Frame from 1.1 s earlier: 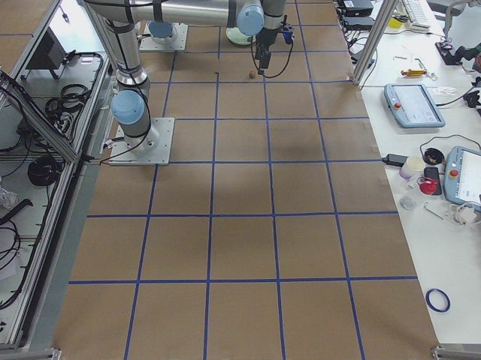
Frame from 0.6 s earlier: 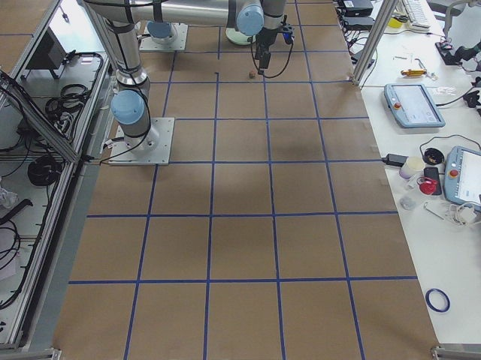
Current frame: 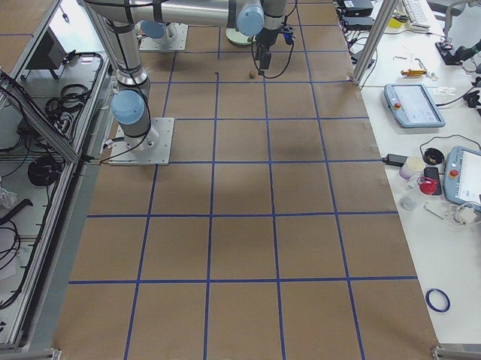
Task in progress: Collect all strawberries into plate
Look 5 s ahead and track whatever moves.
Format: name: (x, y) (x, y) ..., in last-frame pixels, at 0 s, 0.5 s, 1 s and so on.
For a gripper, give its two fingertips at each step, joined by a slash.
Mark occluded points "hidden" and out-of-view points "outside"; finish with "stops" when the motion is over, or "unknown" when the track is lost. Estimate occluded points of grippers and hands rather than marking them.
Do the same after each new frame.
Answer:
small red strawberry: (252, 74) (252, 74) (252, 74) (252, 68) (253, 60) (253, 53) hidden hidden hidden hidden hidden
robot's left gripper: (256, 33)/(256, 40) (252, 52)/(256, 59) (252, 67)/(257, 73) (251, 72)/(254, 76) (251, 70)/(253, 73) (254, 53)/(254, 57) (253, 35)/(253, 38) (247, 27)/(246, 31) (250, 22)/(248, 28) (260, 11)/(260, 22) (260, 4)/(261, 14)

